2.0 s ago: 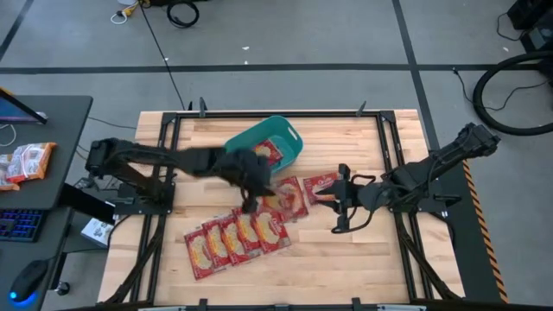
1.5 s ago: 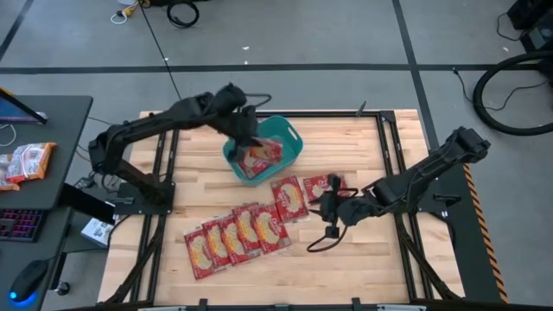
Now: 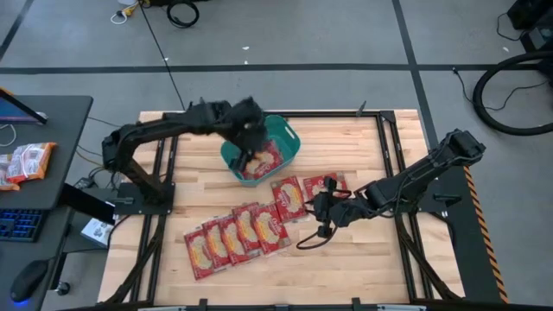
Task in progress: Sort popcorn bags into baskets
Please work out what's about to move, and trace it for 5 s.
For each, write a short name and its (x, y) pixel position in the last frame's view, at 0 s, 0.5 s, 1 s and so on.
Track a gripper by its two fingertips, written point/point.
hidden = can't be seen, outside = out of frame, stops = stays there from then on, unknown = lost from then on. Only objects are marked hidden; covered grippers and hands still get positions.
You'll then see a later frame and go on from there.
red popcorn bag: (270, 229) (270, 229) (270, 229) (271, 227) (271, 226) (272, 224) (276, 223) (274, 201) (268, 163) (263, 150) (259, 153)
robot's left gripper: (266, 150)/(261, 162) (255, 192)/(249, 203) (244, 203)/(240, 215) (242, 199)/(239, 212) (241, 199)/(239, 213) (241, 209)/(237, 222) (252, 212)/(247, 228) (242, 205)/(239, 221) (238, 203)/(236, 218) (235, 208)/(233, 224) (235, 208)/(233, 224)
robot's right gripper: (304, 211)/(305, 204) (287, 238)/(287, 231) (272, 261)/(271, 250) (264, 263)/(263, 248) (273, 248)/(273, 236) (277, 240)/(277, 240) (280, 235)/(280, 235) (283, 189)/(283, 189) (274, 148)/(274, 148) (275, 147)/(275, 145) (249, 167)/(251, 162)

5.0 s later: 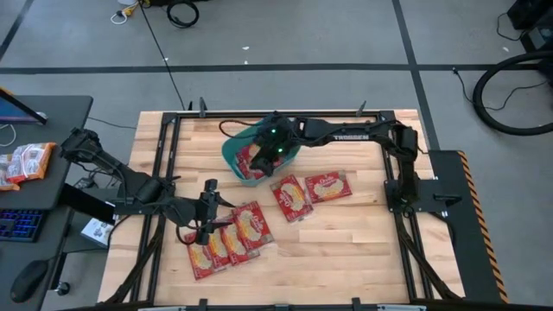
red popcorn bag: (291, 198) (291, 198) (291, 198) (291, 198) (291, 198) (291, 196) (288, 190) (284, 182) (274, 174) (257, 161) (259, 152)
robot's left gripper: (235, 208)/(233, 224) (234, 208)/(232, 223) (233, 207)/(231, 223) (233, 207)/(232, 223) (233, 207)/(231, 223) (232, 207)/(231, 223) (233, 208)/(232, 223) (246, 207)/(244, 224) (242, 213)/(238, 230) (237, 220)/(232, 237) (238, 216)/(234, 233)
robot's right gripper: (249, 167)/(251, 162) (286, 175)/(288, 167) (286, 204)/(287, 195) (282, 216)/(286, 205) (283, 227)/(285, 216) (293, 221)/(295, 211) (300, 215)/(301, 215) (300, 209)/(300, 209) (291, 183)/(291, 183) (269, 159)/(269, 159) (278, 145)/(277, 143)

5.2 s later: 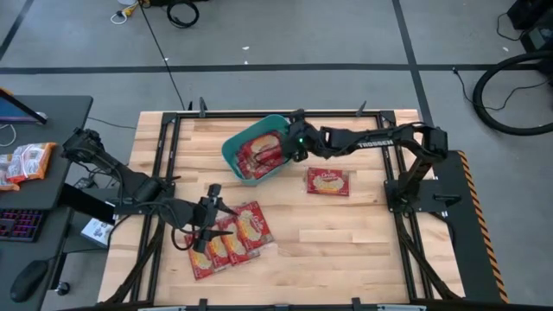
red popcorn bag: (239, 238) (239, 238) (239, 238) (239, 238) (242, 236) (246, 233) (252, 211) (258, 174) (264, 145) stops
robot's left gripper: (238, 216)/(234, 233) (230, 219)/(226, 235) (227, 232)/(221, 245) (230, 235)/(222, 246) (231, 234)/(228, 238) (228, 246)/(227, 248) (256, 185)/(257, 186) (254, 148)/(255, 149) (252, 137)/(257, 145) (263, 195)/(259, 205) (260, 224)/(255, 233)
robot's right gripper: (285, 133)/(284, 127) (286, 161)/(287, 154) (285, 194)/(287, 186) (288, 207)/(291, 199) (287, 211)/(290, 203) (288, 212)/(291, 204) (301, 207)/(305, 200) stops

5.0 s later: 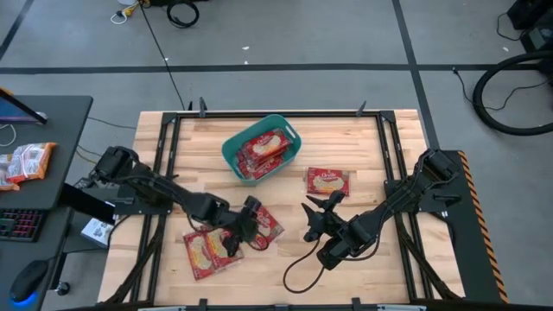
red popcorn bag: (259, 223) (259, 223) (259, 222) (262, 223) (268, 169) (263, 149) stops
robot's left gripper: (260, 224)/(255, 233) (266, 238)/(259, 249) (264, 237)/(260, 243) (265, 235)/(265, 235) (275, 173)/(275, 173) (266, 134)/(266, 134) (271, 145)/(272, 155) (243, 226)/(237, 235) (216, 239)/(209, 247) stops

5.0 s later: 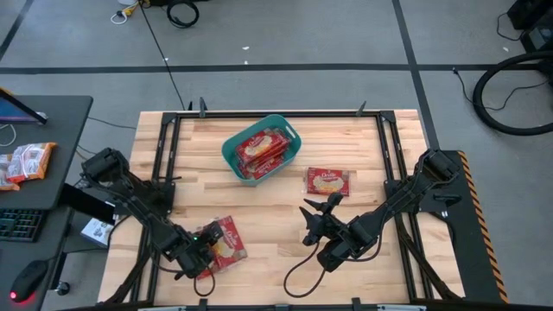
red popcorn bag: (226, 242) (244, 221) (263, 200) (271, 174) (262, 142) stops
robot's left gripper: (216, 241)/(208, 247) (217, 248)/(217, 248) (245, 222)/(245, 222) (265, 162)/(265, 162) (257, 135)/(257, 135) (258, 155)/(258, 164) (249, 208)/(245, 217) (219, 241)/(213, 249) (195, 253)/(187, 260) (208, 272)/(204, 282) (217, 273)/(216, 284)
robot's right gripper: (300, 207)/(304, 199) (300, 207)/(304, 200) (300, 208)/(303, 201) (302, 209)/(306, 202) (303, 208)/(307, 201) (303, 208)/(307, 201) (302, 210)/(306, 203) (302, 210)/(306, 203) (301, 210)/(306, 202) (300, 207)/(304, 200) (297, 194)/(301, 187)

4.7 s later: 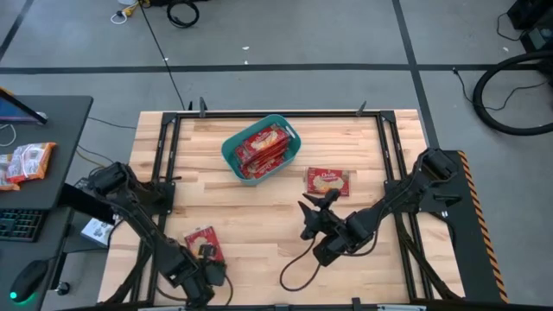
red popcorn bag: (206, 253) (206, 251) (206, 249) (211, 247) (239, 226) (269, 177) (278, 145) (267, 141) (261, 139) (260, 143) (258, 143)
robot's left gripper: (212, 278)/(210, 289) (216, 269)/(216, 280) (214, 268)/(214, 276) (213, 267)/(213, 267) (237, 230)/(237, 230) (270, 173)/(270, 173) (280, 119)/(280, 119) (260, 126)/(260, 126) (239, 130)/(238, 135) (246, 155)/(244, 163) (238, 184)/(237, 192)
robot's right gripper: (299, 201)/(303, 194) (296, 192)/(300, 185) (295, 192)/(299, 185) (295, 194)/(299, 187) (295, 207)/(298, 199) (298, 219)/(301, 211) (299, 224)/(303, 216) (299, 225)/(303, 217) (299, 225)/(303, 217) (302, 213)/(305, 206) (322, 203)/(324, 196)

